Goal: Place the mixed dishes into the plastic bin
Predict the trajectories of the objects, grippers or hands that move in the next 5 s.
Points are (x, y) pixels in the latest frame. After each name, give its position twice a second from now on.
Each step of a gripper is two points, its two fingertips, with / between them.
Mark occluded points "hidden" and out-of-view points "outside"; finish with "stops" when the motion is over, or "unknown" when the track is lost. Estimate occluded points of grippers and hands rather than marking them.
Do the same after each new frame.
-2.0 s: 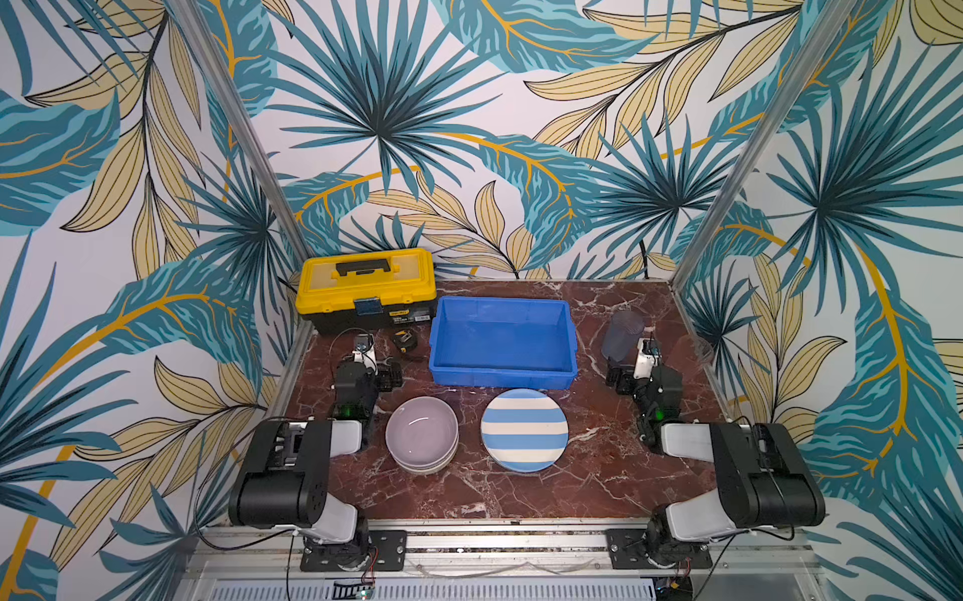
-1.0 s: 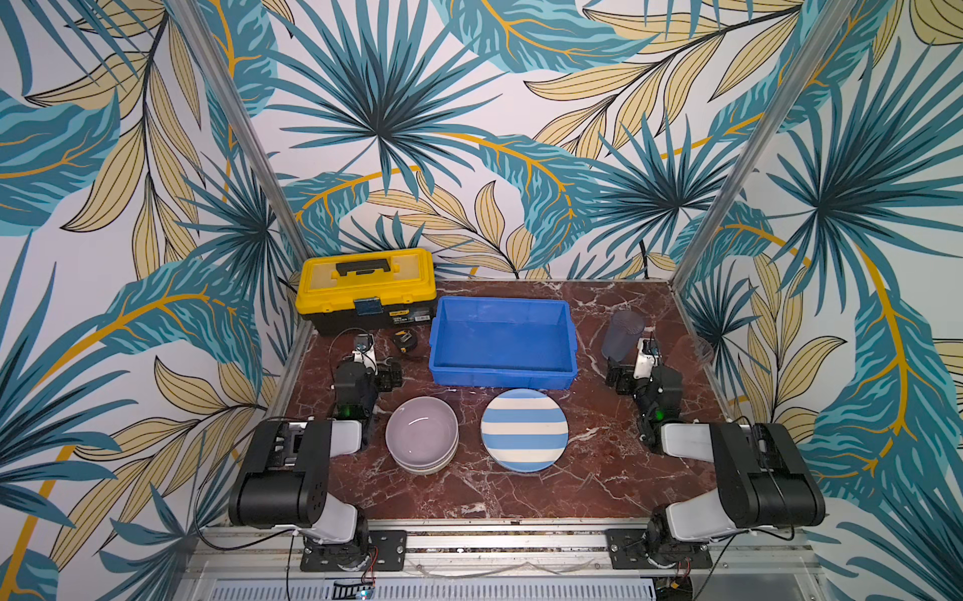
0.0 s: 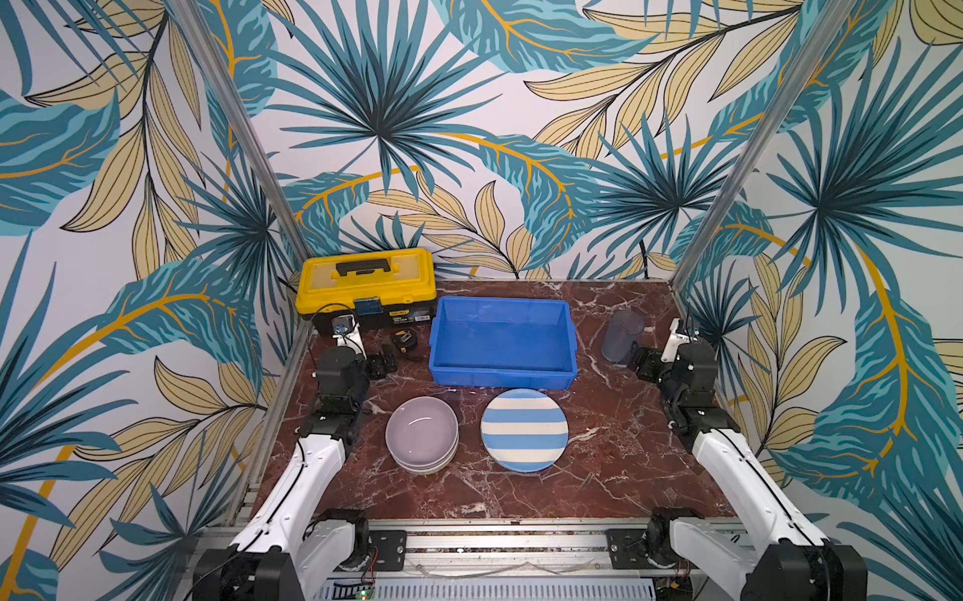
robot's left gripper: (347, 343)/(389, 338) (417, 368)/(455, 374) (468, 420)/(496, 427) (483, 426)/(509, 426) (485, 422)/(508, 420) (482, 422)/(506, 420) stops
robot's right gripper: (635, 344)/(671, 353) (610, 362)/(637, 372) (569, 398)/(588, 403) (559, 421)/(575, 426) (556, 417)/(569, 422) (556, 420)/(568, 425) (554, 423)/(566, 428) (556, 424)/(567, 428) (559, 425)/(570, 429) (556, 427)/(566, 430) (549, 427)/(559, 430)

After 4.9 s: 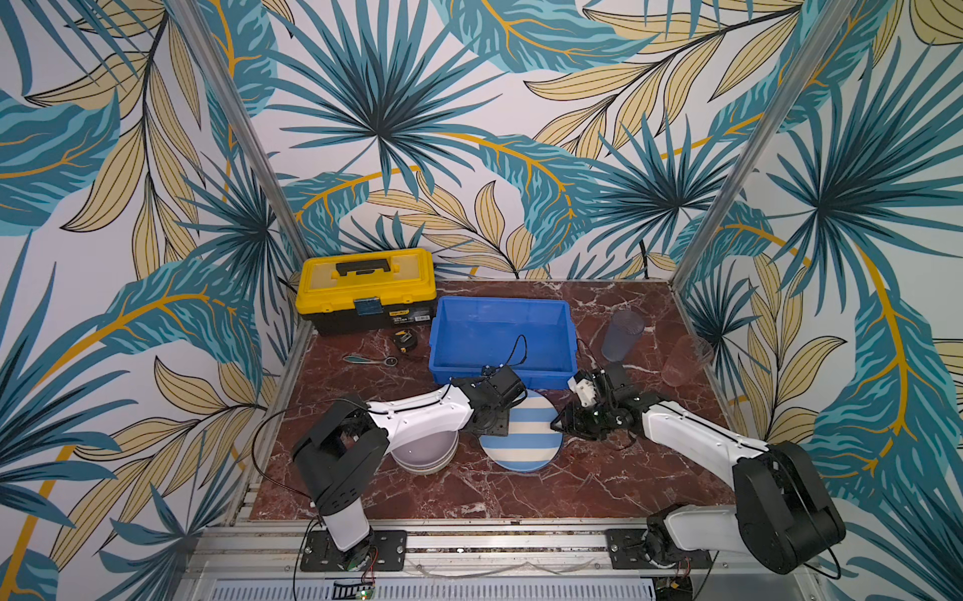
blue and white striped plate: (521, 430) (519, 427) (521, 428) (524, 428) (530, 422) (527, 407) (524, 392) (518, 358) (508, 326) (502, 331) (496, 335)
robot's left gripper: (478, 423)/(502, 425) (477, 420)/(500, 423) (480, 420)/(503, 423) (482, 420)/(505, 423) (500, 421)/(524, 425) (498, 418)/(522, 420) (482, 399)/(513, 401) (447, 386)/(485, 389) (433, 390)/(472, 394) stops
robot's right gripper: (551, 427)/(561, 430) (548, 427)/(557, 430) (551, 429)/(559, 432) (554, 427)/(562, 430) (544, 415)/(550, 418) (543, 413)/(544, 413) (539, 401)/(540, 401) (538, 351)/(540, 351) (524, 316)/(525, 316) (516, 324)/(517, 325) (512, 330)/(513, 330)

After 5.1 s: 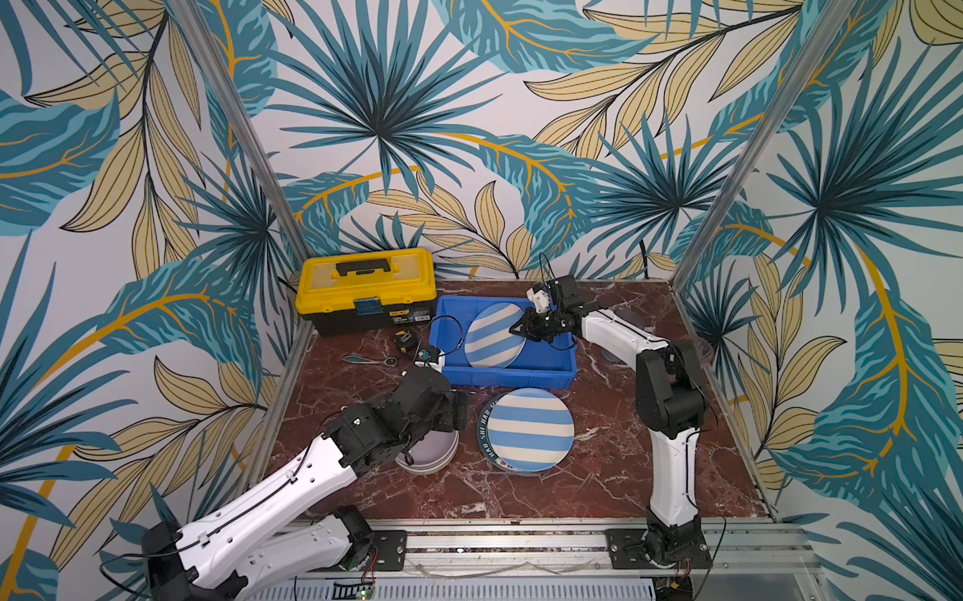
robot's left gripper: (429, 394)/(468, 399) (430, 396)/(469, 400) (430, 396)/(469, 400) (430, 396)/(469, 400) (441, 400)/(479, 406) (468, 407)/(498, 412) (487, 421)/(510, 425) (488, 428)/(511, 430) (489, 426)/(513, 428) (495, 426)/(518, 430) (508, 424)/(531, 429)
robot's right gripper: (511, 331)/(512, 332) (513, 343)/(517, 345) (521, 350)/(530, 353) (529, 353)/(543, 356) (539, 329)/(558, 332) (558, 381)/(575, 384) (565, 412)/(582, 415) (561, 423)/(574, 427) (558, 423)/(568, 427) (557, 421)/(565, 424) (553, 417)/(560, 420)

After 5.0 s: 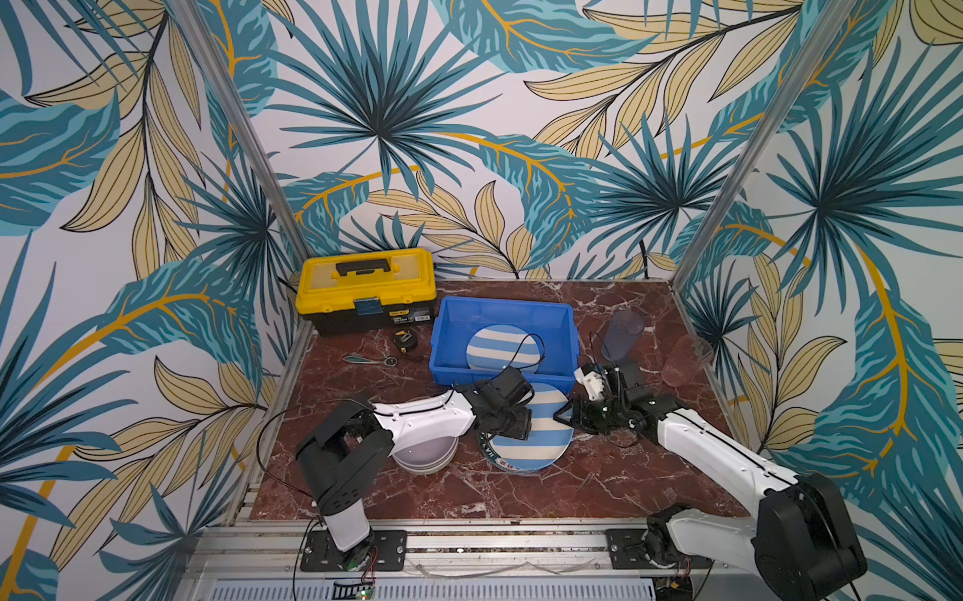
blue and white striped plate: (531, 425) (527, 424) (521, 410) (509, 341) (504, 322) (500, 336) (497, 341) stops
robot's left gripper: (508, 424)/(531, 429) (507, 420)/(534, 426) (473, 393)/(507, 399) (437, 384)/(476, 388) (435, 392)/(473, 395) (435, 394)/(474, 398) (436, 396)/(474, 400) (436, 398)/(474, 402) (438, 400)/(476, 404) (444, 403)/(481, 407) (457, 409)/(490, 413)
robot's right gripper: (553, 417)/(560, 420) (552, 414)/(553, 414) (548, 398)/(549, 399) (536, 333)/(537, 333) (527, 318)/(528, 318) (524, 333)/(525, 334) (521, 338)/(521, 338) (523, 349)/(528, 352) (525, 349)/(533, 352) (525, 352)/(535, 356) (541, 331)/(555, 333)

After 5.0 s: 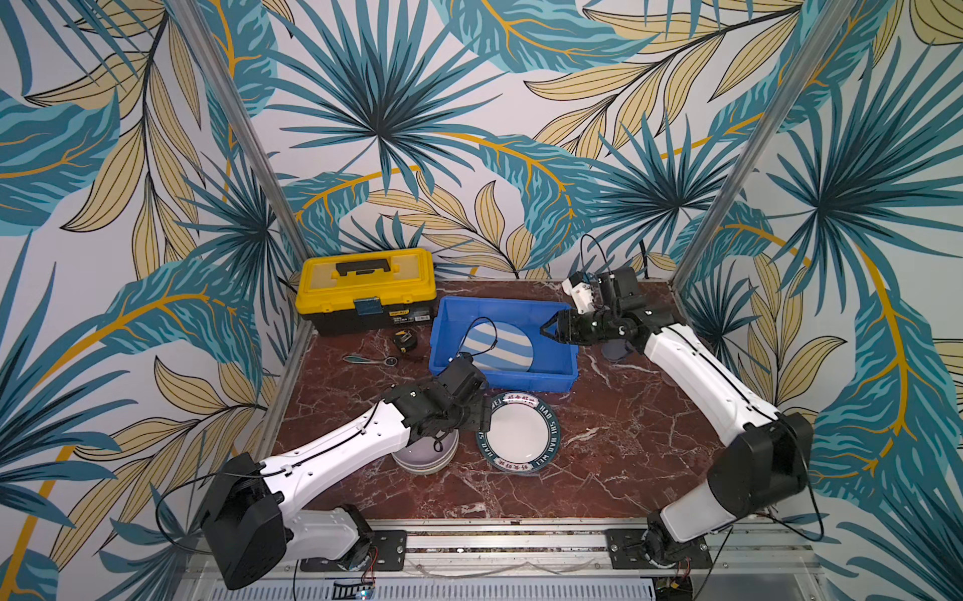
robot's left gripper: (457, 409)/(490, 413) (477, 412)/(506, 414) (483, 420)/(510, 421) (479, 420)/(508, 422) (476, 415)/(506, 417) (477, 421)/(506, 424) stops
robot's right gripper: (541, 331)/(555, 333) (563, 410)/(575, 411) (559, 428)/(573, 431) (556, 428)/(569, 432) (553, 427)/(566, 431) (551, 430)/(564, 433) (552, 431)/(564, 434) (556, 433)/(569, 436) (552, 433)/(564, 437) (548, 431)/(558, 434) (543, 424)/(550, 427)

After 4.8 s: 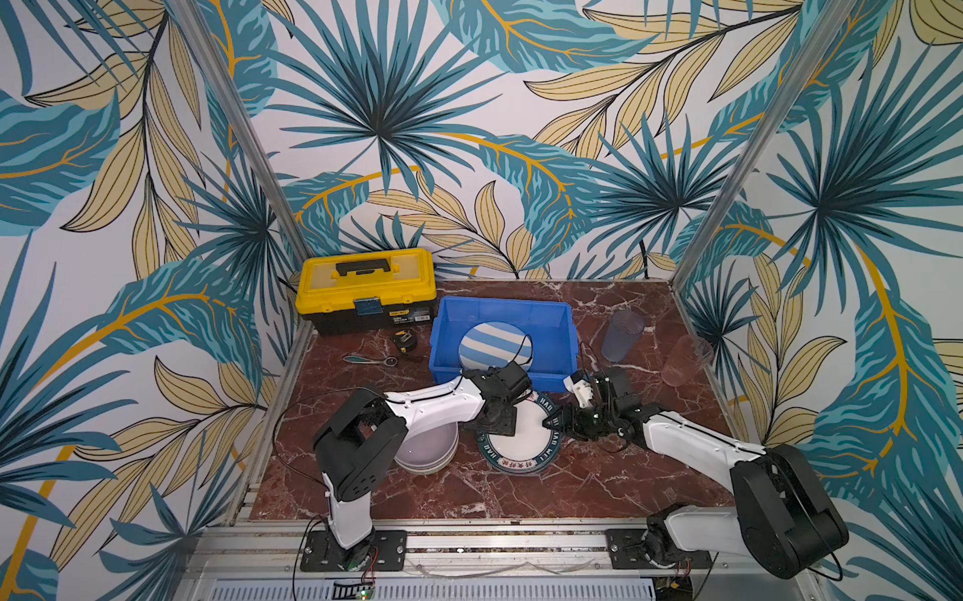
white plate with dark green lettered rim: (519, 431) (519, 429) (516, 421) (506, 383) (493, 337) (491, 330) (492, 337) (493, 343) stops
robot's left gripper: (479, 425)/(508, 428) (481, 424)/(510, 427) (486, 402)/(522, 405) (454, 381)/(492, 382) (442, 387)/(480, 388) (438, 389)/(476, 390) (438, 390)/(475, 391) (437, 394)/(475, 395) (439, 395)/(477, 397) (451, 404)/(487, 406) (465, 407)/(497, 409)
robot's right gripper: (543, 424)/(550, 427) (547, 427)/(549, 427) (546, 424)/(547, 424) (536, 383)/(537, 383) (518, 326)/(519, 327) (515, 329)/(516, 329) (515, 338)/(516, 338) (515, 346)/(519, 348) (521, 351)/(530, 354) (537, 339)/(550, 341) (555, 374)/(575, 374)

